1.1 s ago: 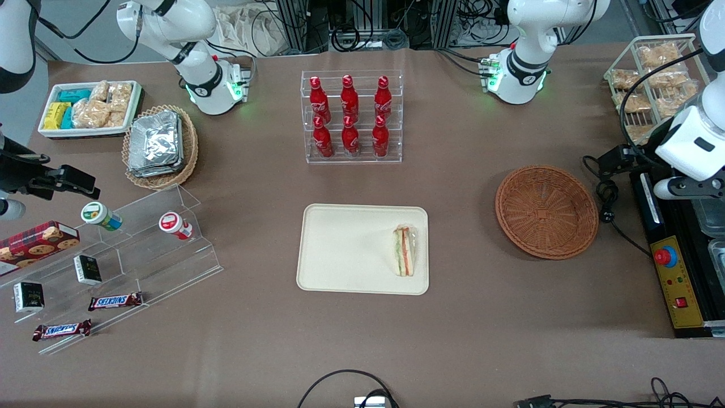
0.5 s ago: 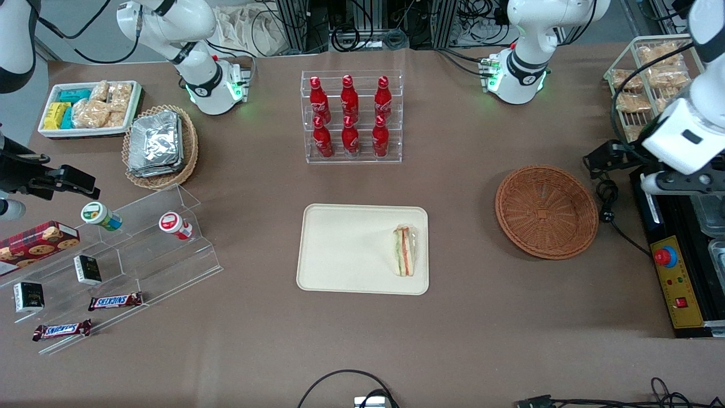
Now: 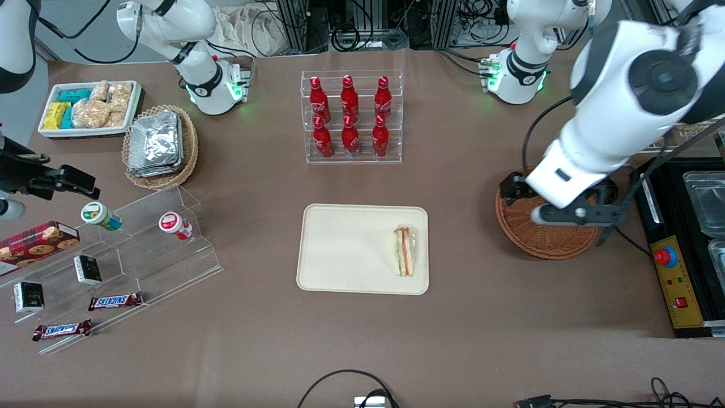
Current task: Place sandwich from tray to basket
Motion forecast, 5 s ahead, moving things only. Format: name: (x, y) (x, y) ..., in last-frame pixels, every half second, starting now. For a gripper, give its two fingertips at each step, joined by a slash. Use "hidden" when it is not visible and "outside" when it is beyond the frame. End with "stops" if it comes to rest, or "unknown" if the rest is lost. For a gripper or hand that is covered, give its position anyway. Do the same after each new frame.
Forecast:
wrapped triangular sandwich: (404, 250) (404, 250) (404, 250) (404, 250) (404, 250) (404, 250) (404, 250) (406, 251) (416, 257) (472, 265) (514, 256)
gripper: (510, 202)/(555, 203) (441, 223)/(481, 221) (411, 235)/(447, 233) (390, 240)/(424, 236) (386, 242)/(418, 239) (386, 241)/(417, 238) (387, 240)/(416, 238) (395, 241)/(411, 240) (405, 246)/(415, 244) (455, 253)/(462, 250) (513, 251)/(519, 246)

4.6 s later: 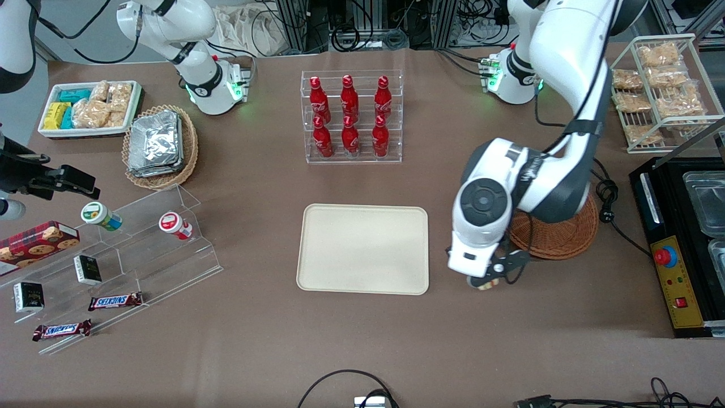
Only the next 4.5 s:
wrapped triangular sandwich: (485, 266) (522, 254) (544, 240) (545, 226) (543, 218) stops
gripper: (469, 252)/(476, 248) (521, 250)/(527, 245) (550, 232)/(555, 227) (547, 219)/(551, 214) (539, 212)/(543, 208) (535, 216)/(548, 202) (544, 218)/(565, 197) (565, 223)/(592, 200) (583, 206)/(619, 189) (606, 184)/(651, 179)

